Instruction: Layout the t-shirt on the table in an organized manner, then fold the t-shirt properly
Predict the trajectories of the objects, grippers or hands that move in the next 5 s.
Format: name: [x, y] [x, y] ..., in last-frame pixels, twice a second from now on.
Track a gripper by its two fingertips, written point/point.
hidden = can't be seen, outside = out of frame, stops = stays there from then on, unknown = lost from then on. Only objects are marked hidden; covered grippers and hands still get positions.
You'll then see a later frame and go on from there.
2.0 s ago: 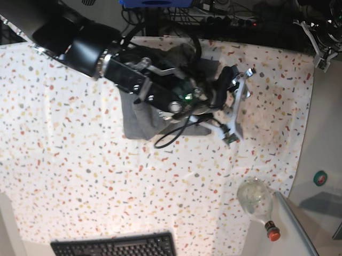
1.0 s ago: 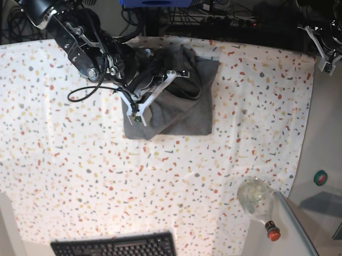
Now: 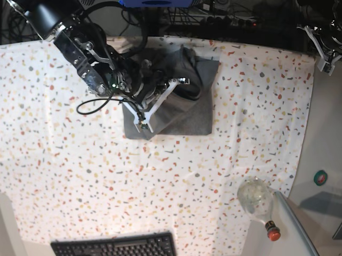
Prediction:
robot's right gripper: [166, 95]/[162, 95] [165, 100]/[164, 100] [177, 122]/[176, 122] [192, 134]/[191, 134] [206, 139]/[205, 139] [212, 143]/[206, 145] [174, 109]/[174, 109] [221, 98]/[221, 98] [185, 87]/[185, 87] [213, 90]/[213, 90] [210, 94]/[210, 94]

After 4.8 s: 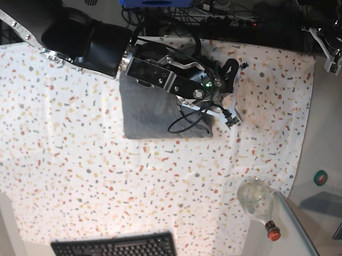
gray t-shirt: [168, 92] [168, 92] [168, 92] [169, 92] [174, 93] [175, 93] [175, 93] [175, 93] [174, 94] stops
robot's left gripper: [317, 53]/[317, 53] [316, 54]/[316, 54] [316, 54]/[316, 54] [318, 54]/[317, 54] [317, 54]/[317, 54] [316, 53]/[316, 53] [316, 54]/[316, 54] [315, 56]/[314, 56] [270, 94]/[248, 88] [224, 97]/[197, 87] [204, 94]/[202, 94]
robot's right gripper: [223, 95]/[223, 95] [192, 90]/[192, 90] [207, 92]/[207, 92] [188, 106]/[188, 106] [215, 100]/[215, 100] [199, 132]/[199, 132] [203, 127]/[203, 127] [215, 126]/[215, 126] [108, 120]/[108, 120] [77, 111]/[77, 111] [69, 105]/[68, 104]

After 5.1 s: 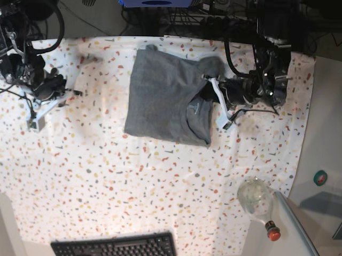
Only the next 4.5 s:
gray t-shirt: [172, 95] [173, 102] [157, 93] [162, 101] [160, 99] stops
robot's left gripper: [206, 102]/[205, 101] [190, 132]/[190, 130] [155, 127]/[156, 124] [167, 130]/[166, 128] [163, 132]/[162, 129] [156, 175]/[155, 160] [253, 94]/[253, 94] [292, 27]/[292, 27] outside outside
robot's right gripper: [58, 108]/[58, 108] [43, 101]/[42, 101] [46, 98]/[46, 98] [43, 95]/[42, 95] [43, 95]/[43, 94] [44, 96]/[44, 96] [13, 65]/[13, 65] outside outside outside

